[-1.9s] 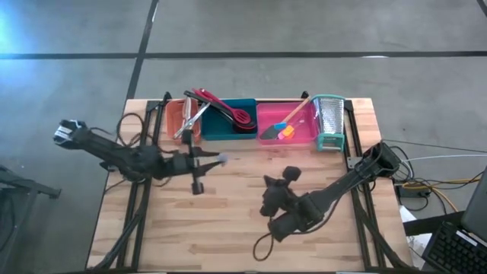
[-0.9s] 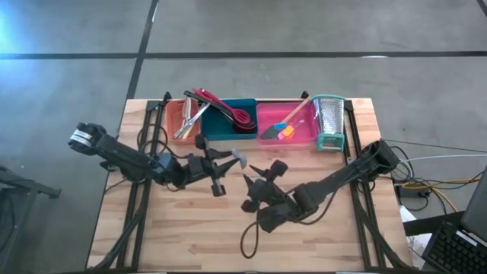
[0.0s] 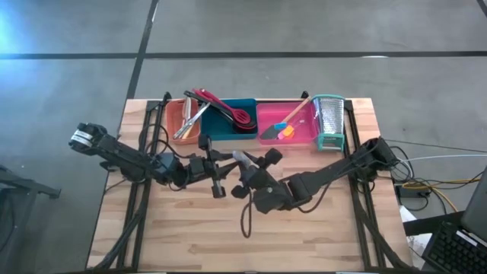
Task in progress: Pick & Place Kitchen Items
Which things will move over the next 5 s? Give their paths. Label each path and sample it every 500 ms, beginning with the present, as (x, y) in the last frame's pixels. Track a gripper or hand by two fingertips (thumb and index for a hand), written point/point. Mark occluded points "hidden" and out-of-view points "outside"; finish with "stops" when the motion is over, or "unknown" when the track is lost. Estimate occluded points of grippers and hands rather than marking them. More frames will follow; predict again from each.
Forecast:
gray serving spoon: (244, 160) (247, 161) (259, 191) (265, 196) (268, 198) (269, 196) (269, 196) (264, 188) (252, 171) (241, 153) (236, 140)
robot's left gripper: (239, 155)/(240, 159) (239, 158)/(241, 164) (230, 157)/(231, 172) (232, 176)/(228, 184) (241, 176)/(236, 180) (248, 177)/(242, 179) (246, 170)/(244, 171) (246, 171)/(245, 172) (228, 164)/(226, 166) (207, 134)/(207, 134) (200, 107)/(200, 107)
robot's right gripper: (238, 158)/(244, 152) (245, 157)/(245, 156) (262, 193)/(262, 191) (269, 209)/(269, 208) (268, 203)/(268, 202) (267, 201)/(267, 200) (265, 201)/(265, 200) (265, 201)/(265, 200) (275, 202)/(275, 194) (279, 191)/(280, 183) (283, 193)/(284, 185)

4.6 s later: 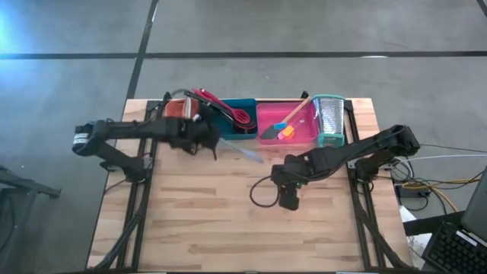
gray serving spoon: (238, 149) (236, 137) (234, 125) (231, 113) stops
human hand: outside outside outside (177, 260)/(179, 237) (170, 272)/(167, 261) outside outside outside outside (180, 265)/(189, 250) (179, 267)/(188, 255)
robot's left gripper: (206, 127)/(206, 127) (201, 104)/(200, 105) (199, 99)/(198, 100) (201, 99)/(200, 103) (211, 94)/(212, 102) (214, 150)/(214, 150) (196, 159)/(196, 160) (198, 168)/(198, 170) stops
robot's right gripper: (279, 192)/(280, 184) (284, 192)/(285, 185) (285, 184)/(286, 177) (289, 183)/(290, 176) (285, 176)/(285, 170) (283, 175)/(283, 175) (303, 170)/(303, 170) (302, 177)/(302, 177) stops

